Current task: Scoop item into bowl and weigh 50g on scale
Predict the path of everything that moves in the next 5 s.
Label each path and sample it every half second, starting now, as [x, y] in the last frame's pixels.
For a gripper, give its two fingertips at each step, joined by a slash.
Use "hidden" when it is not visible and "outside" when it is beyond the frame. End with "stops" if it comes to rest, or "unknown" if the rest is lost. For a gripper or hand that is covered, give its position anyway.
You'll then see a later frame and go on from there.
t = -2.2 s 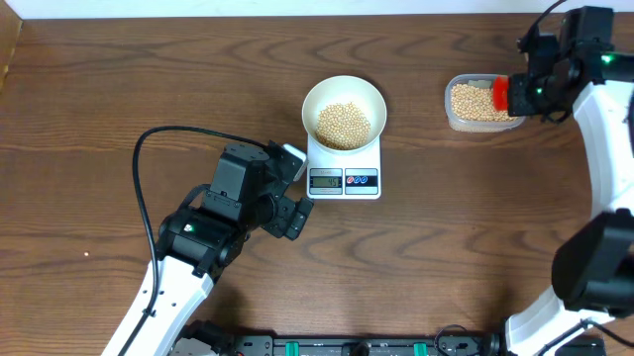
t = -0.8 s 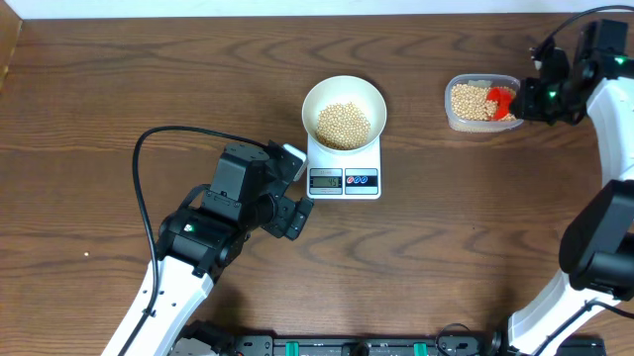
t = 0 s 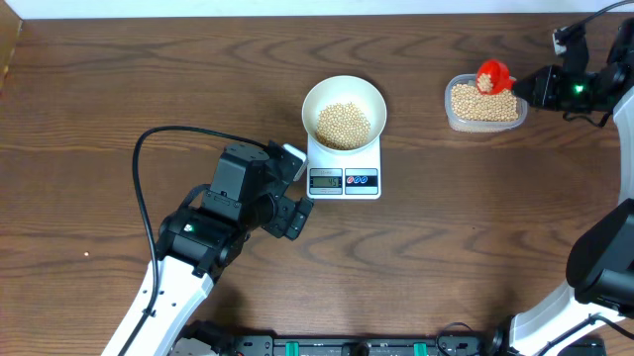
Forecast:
red measuring scoop: [500, 79] [450, 71] [394, 80] [364, 92] [358, 98] [359, 100] [359, 98] stops
robot's right gripper: [514, 86]/[514, 86] [467, 78]/[467, 78] [407, 85]/[407, 85] [374, 100]/[374, 100] [372, 104]/[372, 104] [373, 105]/[373, 105] [371, 101]/[371, 101] stops

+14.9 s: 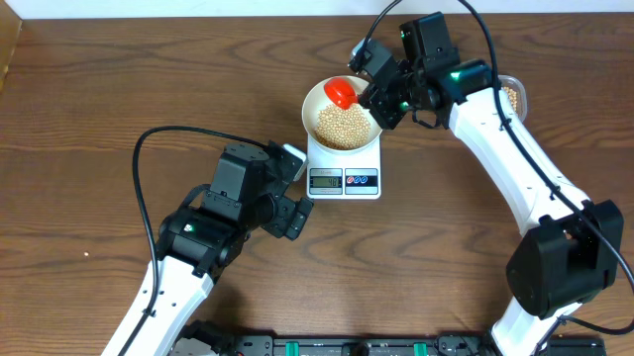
red measuring scoop: [349, 96] [351, 93] [354, 89] [368, 70] [422, 52] [426, 44] [345, 79] [352, 94] [352, 99] stops
robot's right gripper: [362, 100]/[362, 100] [365, 98]/[365, 98] [371, 94]/[371, 94] [391, 75]/[391, 75] [444, 61]/[444, 61] [439, 56]/[439, 56] [361, 87]/[361, 87] [366, 98]/[366, 98] [362, 105]/[362, 105] stops

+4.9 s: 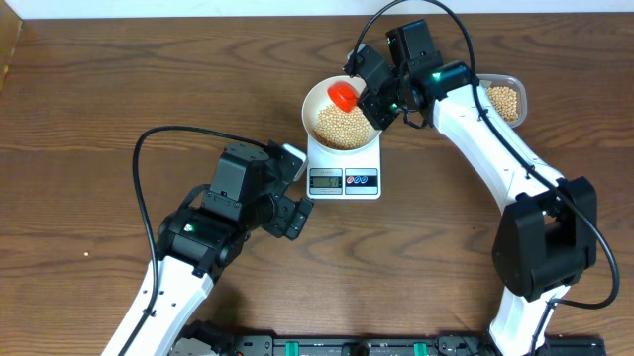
red measuring scoop: [350, 99] [348, 100] [348, 101] [348, 102] [345, 105] [341, 108] [338, 112] [338, 111] [346, 100] [352, 85] [365, 76]
robot's right gripper: [360, 103]/[360, 103] [358, 104]/[358, 104] [358, 105]/[358, 105] [358, 108]/[358, 108] [355, 111]/[355, 111] [352, 114]/[352, 114] [348, 116]/[348, 116] [350, 113]/[350, 113] [359, 103]/[359, 103] [370, 90]/[370, 90] [385, 82]/[385, 82]

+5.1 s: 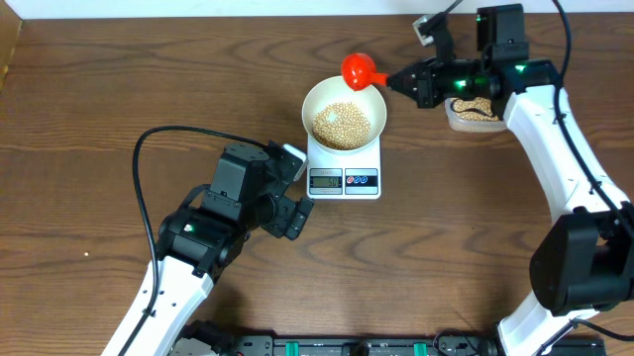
red measuring scoop: [368, 74] [431, 63] [498, 79] [512, 83] [513, 84] [513, 88] [512, 92] [511, 98] [510, 108] [507, 112] [505, 114]
robot's right gripper: [390, 81]/[390, 81] [454, 74]/[454, 74] [516, 90]/[516, 90] [521, 91]/[521, 91] [515, 96]/[515, 96] [512, 93]/[512, 93] [517, 92]/[517, 92] [518, 103]/[518, 103] [511, 106]/[518, 115] [515, 118]/[529, 136] [515, 119]/[537, 141]

